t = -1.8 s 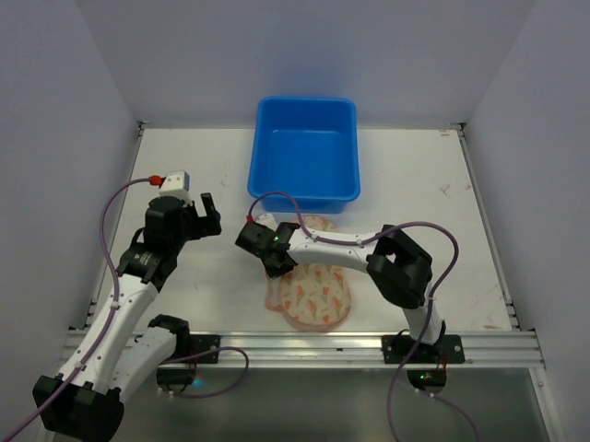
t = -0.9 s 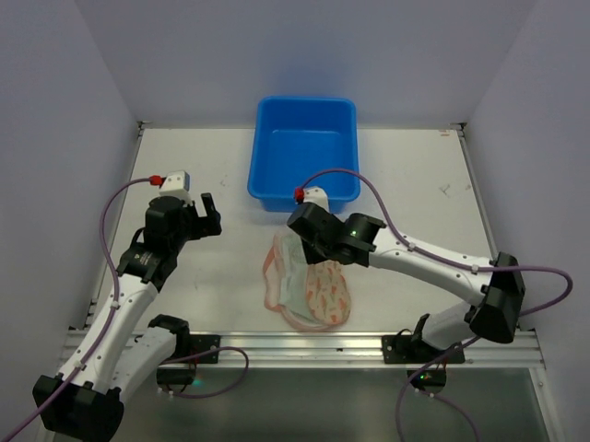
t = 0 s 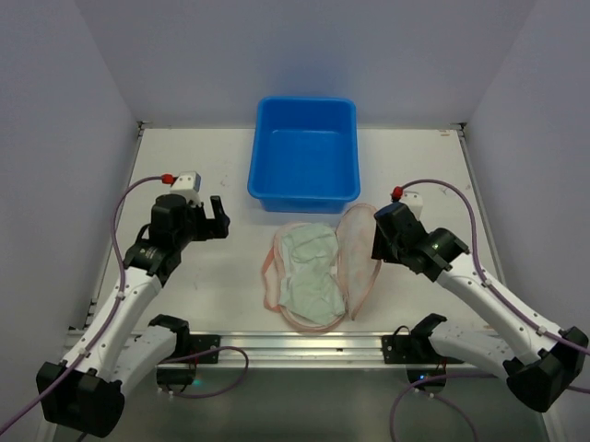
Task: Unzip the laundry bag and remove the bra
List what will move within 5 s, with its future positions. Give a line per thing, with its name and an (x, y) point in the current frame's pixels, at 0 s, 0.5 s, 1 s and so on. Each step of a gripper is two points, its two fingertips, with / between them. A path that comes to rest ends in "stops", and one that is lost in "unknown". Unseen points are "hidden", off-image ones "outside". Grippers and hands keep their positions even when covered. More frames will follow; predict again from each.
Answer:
peach floral laundry bag: (322, 271) (333, 273) (336, 274) stops
robot's left gripper: (196, 220)/(228, 219) (233, 231)/(260, 235) (267, 259)/(292, 264) (278, 263)/(301, 267) (281, 264)/(303, 267) (284, 265)/(304, 268) (290, 269)/(301, 271) (294, 271)/(303, 272) (296, 273)/(306, 274) (301, 277)/(303, 277) (309, 259)/(309, 259)
robot's right gripper: (377, 248)/(395, 250) (380, 242)/(415, 247) (350, 250)/(379, 250) (346, 253)/(375, 251) (346, 255)/(375, 253) (347, 256)/(375, 254) stops

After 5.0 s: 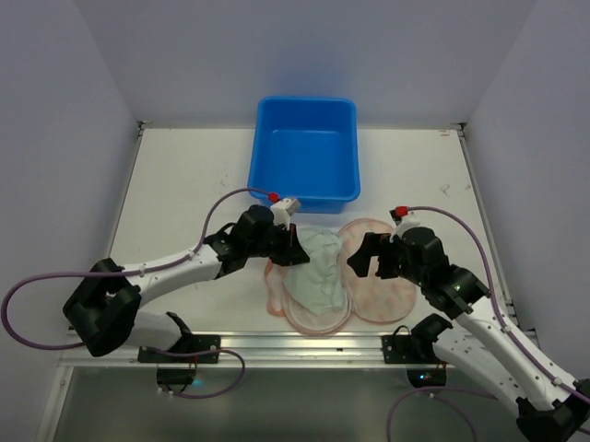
pale green bra: (315, 270) (318, 251) (313, 169) (306, 142) (311, 166) stops
robot's left gripper: (309, 259)/(309, 259) (313, 231)/(313, 231) (305, 148)/(305, 148) (300, 122)/(300, 122) (293, 164)/(307, 166) (271, 106)/(295, 111) (224, 167)/(255, 171) (207, 199)/(239, 203) (210, 202)/(241, 207) stops
robot's right gripper: (349, 260)/(377, 257) (365, 249)/(393, 247) (378, 246)/(406, 244) (376, 247)/(404, 245) (373, 247)/(402, 246) (371, 246)/(403, 253) (390, 247)/(412, 266) (391, 252)/(407, 267) (398, 250)/(414, 262) (401, 258)/(403, 260) (403, 238)/(403, 238)

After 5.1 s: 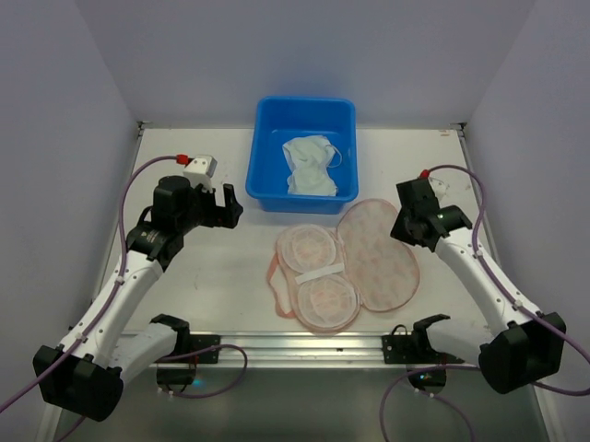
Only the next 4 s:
peach floral laundry bag: (344, 267) (333, 270) (317, 275) (303, 279) stops
robot's left gripper: (211, 203)/(242, 208) (211, 203)/(242, 209) (211, 205)/(242, 210) (211, 206)/(242, 211) (211, 207)/(241, 213) (202, 202)/(234, 206) (139, 176)/(181, 173) (101, 186)/(146, 179) (108, 188)/(153, 181)
robot's right gripper: (400, 235)/(401, 235) (368, 240)/(368, 240) (315, 253)/(316, 253) (267, 263)/(286, 262) (300, 214)/(330, 217) (412, 176)/(442, 193) (455, 198)/(493, 210) (481, 243)/(527, 245) (485, 247)/(532, 248)

